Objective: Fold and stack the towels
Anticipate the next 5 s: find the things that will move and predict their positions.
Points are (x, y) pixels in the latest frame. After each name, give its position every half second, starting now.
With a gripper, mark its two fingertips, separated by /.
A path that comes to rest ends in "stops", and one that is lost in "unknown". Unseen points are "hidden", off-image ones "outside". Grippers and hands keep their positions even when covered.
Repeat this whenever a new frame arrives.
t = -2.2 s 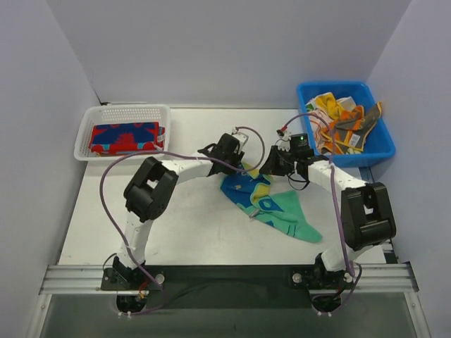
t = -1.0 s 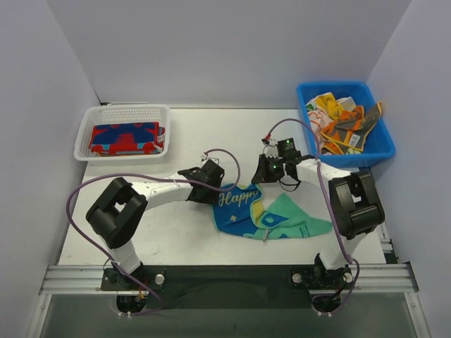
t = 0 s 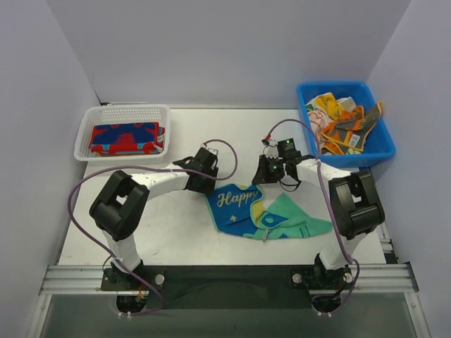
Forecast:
blue, green and yellow Happy towel: (259, 214) (259, 214) (259, 214) (257, 211) (254, 202) (237, 146) (229, 135) (230, 172) (228, 184) (233, 173) (233, 182)
robot's left gripper: (200, 189)/(211, 191) (201, 189)/(211, 191) (202, 192)/(210, 193) (205, 193)/(206, 193) (201, 167)/(202, 167) (191, 97)/(193, 97) (168, 103)/(169, 104) (179, 102)/(180, 103) (195, 122)/(196, 123) (199, 118)/(199, 118) (198, 135)/(199, 135)
robot's right gripper: (253, 182)/(254, 182) (253, 182)/(254, 182) (253, 182)/(254, 182) (254, 182)/(255, 182) (260, 157)/(260, 157) (270, 94)/(270, 94) (278, 101)/(278, 100) (276, 100)/(277, 100) (257, 120)/(257, 120) (259, 122)/(259, 121) (263, 137)/(263, 136)

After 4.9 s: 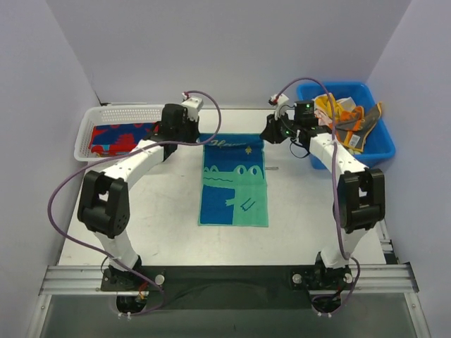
blue, green and yellow Happy towel: (233, 180) (233, 193) (234, 197) stops
robot's left gripper: (197, 133)/(198, 133) (197, 167)/(198, 167) (201, 198)/(202, 199) (201, 204)/(201, 204) (199, 201)/(200, 201) (201, 204)/(202, 204) (200, 205)/(201, 205) (203, 197)/(204, 198) (203, 192)/(204, 192) stops
robot's right gripper: (262, 134)/(262, 133) (261, 171)/(261, 170) (262, 197)/(263, 197) (262, 205)/(264, 204) (262, 195)/(275, 189) (262, 208)/(272, 213) (259, 204)/(265, 209) (255, 209)/(265, 216) (250, 207)/(260, 217) stops

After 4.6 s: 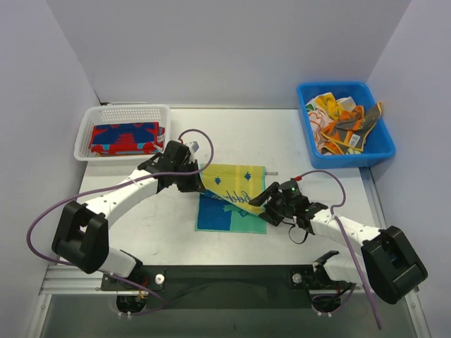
robot's left gripper: (203, 190)/(204, 189) (204, 189)/(204, 189) (204, 189)/(205, 189) (204, 189)/(205, 189) (204, 190)/(205, 190) (204, 191)/(205, 191) (204, 191)/(205, 191) (202, 190)/(203, 190) (202, 184)/(203, 184) (197, 220)/(197, 220) (195, 223)/(196, 223)
robot's right gripper: (250, 205)/(258, 214) (255, 209)/(263, 217) (258, 211)/(262, 214) (258, 214)/(262, 217) (259, 214)/(262, 216) (257, 211)/(260, 213) (257, 213)/(259, 214) (258, 207)/(258, 207) (261, 197)/(261, 197) (261, 219)/(261, 219) (258, 228)/(258, 228)

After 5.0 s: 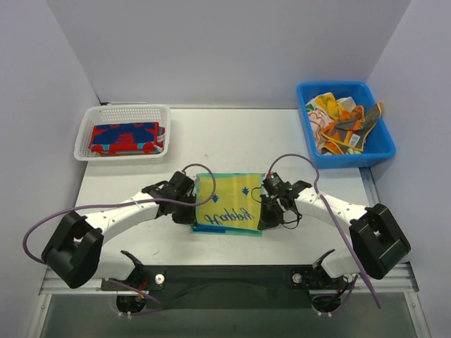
blue, green and yellow Happy towel: (228, 204) (226, 204) (224, 199) (222, 202) (221, 203) (222, 201) (223, 198) stops
robot's left gripper: (195, 223)/(196, 224) (202, 178)/(203, 178) (197, 148)/(198, 149) (189, 190)/(190, 190) (184, 214)/(186, 214) (171, 213)/(190, 214) (187, 196)/(198, 196) (191, 188)/(202, 187) (171, 184)/(193, 181) (153, 198)/(177, 195) (152, 198)/(176, 195)
robot's right gripper: (259, 228)/(259, 228) (254, 216)/(254, 216) (260, 177)/(260, 177) (259, 207)/(259, 207) (256, 228)/(258, 228) (252, 217)/(262, 218) (253, 209)/(255, 210) (257, 185)/(259, 186) (255, 190)/(259, 191) (250, 215)/(255, 217) (245, 212)/(251, 214)

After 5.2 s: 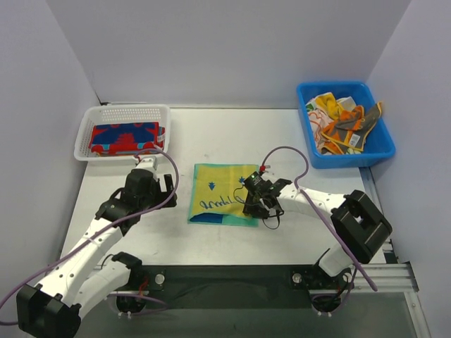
blue, green and yellow Happy towel: (224, 195) (224, 195) (225, 196) (225, 196) (225, 196) (225, 196) (225, 197) (227, 199) (228, 203) (230, 206) (230, 207)
robot's left gripper: (152, 198)/(176, 195) (152, 198)/(176, 195) (152, 198)/(176, 195) (152, 198)/(175, 195) (159, 206)/(182, 202) (179, 219)/(195, 216) (186, 220)/(196, 218) (191, 217)/(192, 217) (191, 217)/(191, 217) (185, 216)/(195, 214) (200, 199)/(208, 198)
robot's right gripper: (246, 215)/(252, 216) (247, 215)/(251, 216) (248, 217)/(252, 218) (250, 218)/(250, 218) (251, 213)/(251, 213) (250, 214)/(250, 214) (250, 213)/(250, 213) (250, 214)/(250, 214) (253, 229)/(253, 229) (250, 235)/(257, 234) (251, 219)/(253, 219)

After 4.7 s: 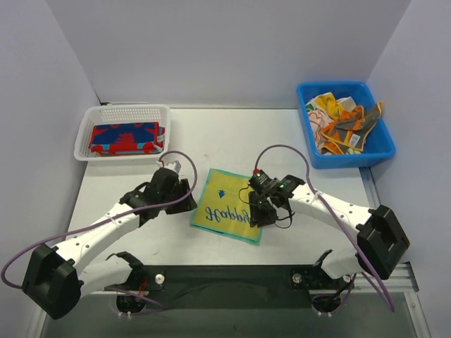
robot's left gripper: (184, 207)/(197, 204) (204, 213)/(210, 212) (192, 221)/(204, 218) (210, 163)/(221, 158) (216, 170)/(221, 167) (213, 177)/(219, 174) (210, 181)/(214, 178) (207, 183)/(213, 179) (207, 171)/(214, 167) (202, 177)/(207, 174) (187, 177)/(200, 168)
robot's right gripper: (251, 225)/(255, 225) (253, 229)/(255, 230) (252, 212)/(257, 213) (227, 164)/(242, 169) (225, 161)/(239, 166) (225, 165)/(238, 171) (241, 168)/(252, 175) (251, 166)/(263, 173) (237, 170)/(247, 175) (241, 175)/(249, 180) (244, 173)/(252, 179)

